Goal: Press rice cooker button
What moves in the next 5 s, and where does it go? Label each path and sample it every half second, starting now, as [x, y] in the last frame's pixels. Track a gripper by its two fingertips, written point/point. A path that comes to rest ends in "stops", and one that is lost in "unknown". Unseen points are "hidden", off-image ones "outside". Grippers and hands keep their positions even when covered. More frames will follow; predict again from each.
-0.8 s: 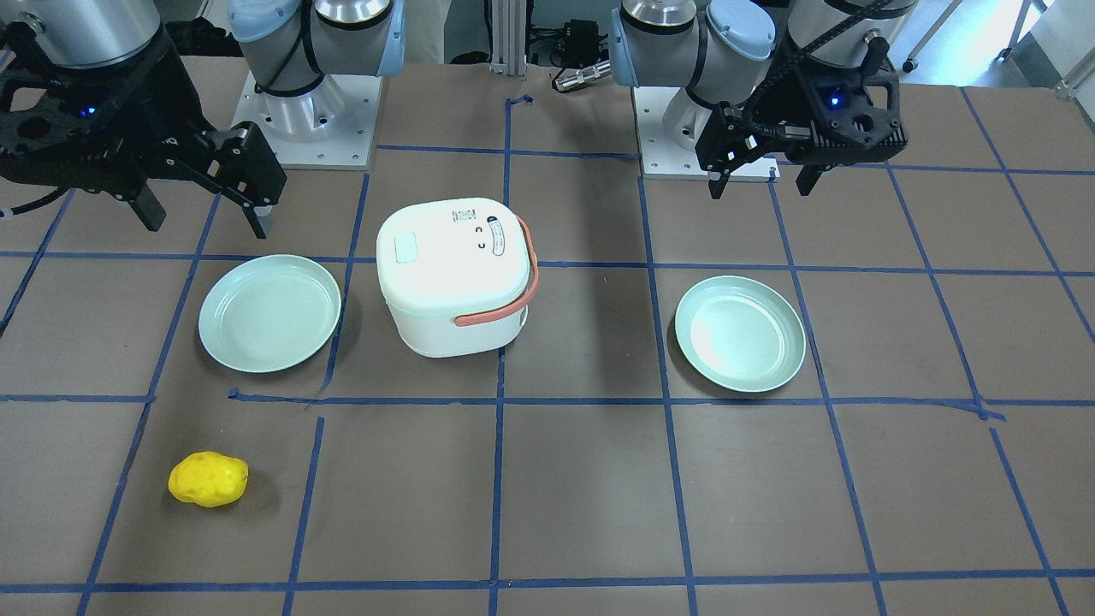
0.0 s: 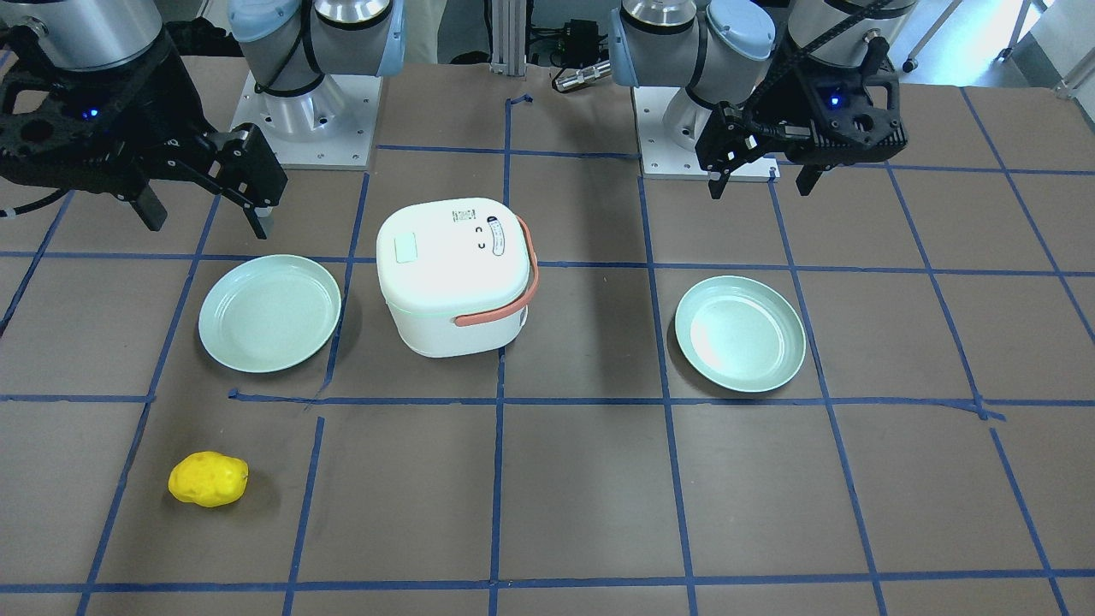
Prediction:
white rice cooker lid: [452, 255] [452, 255] [452, 255] [452, 255] [452, 255] [452, 255] [452, 255] [452, 255] [453, 248] [454, 241] [468, 228]
robot's right gripper: [262, 232]/[163, 223] [266, 231]/[169, 223] [304, 222]/[236, 218] [349, 215]/[349, 215] [387, 224]/[387, 224] [396, 238]/[396, 238] [398, 243]/[398, 243] [399, 244]/[399, 244] [401, 243]/[401, 243] [407, 244]/[373, 244] [354, 239]/[267, 234]

